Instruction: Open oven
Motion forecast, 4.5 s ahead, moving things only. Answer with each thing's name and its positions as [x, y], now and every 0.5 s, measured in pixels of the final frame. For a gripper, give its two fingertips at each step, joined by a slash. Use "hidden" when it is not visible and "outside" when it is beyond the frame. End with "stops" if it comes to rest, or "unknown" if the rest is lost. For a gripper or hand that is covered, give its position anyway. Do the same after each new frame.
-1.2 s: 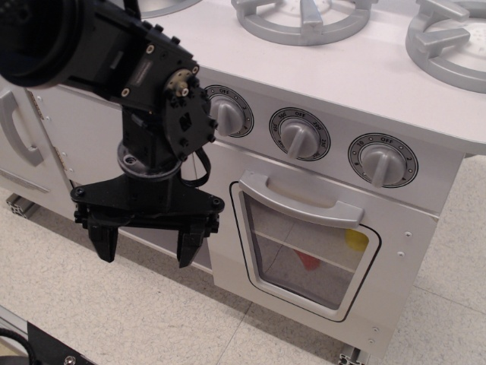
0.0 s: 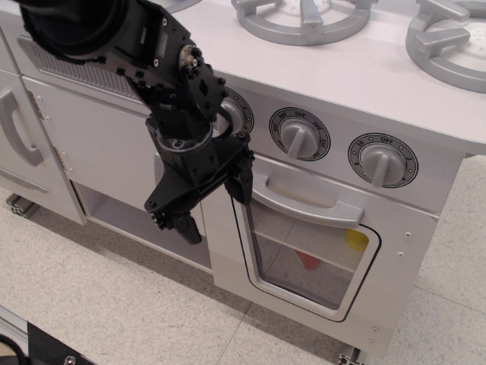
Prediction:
white oven door with window: [308, 248] [308, 248] [308, 248] [308, 248] [306, 250] [298, 276] [295, 286] [295, 286] [295, 286] [299, 317]
black robot gripper: [197, 243]/[246, 204] [215, 233]/[257, 191] [234, 232]/[273, 189] [248, 238]/[286, 195] [255, 246]/[293, 200] [206, 273]/[255, 228] [169, 255]/[226, 218] [163, 222]/[218, 193] [159, 212]/[214, 189] [171, 271]/[233, 251]

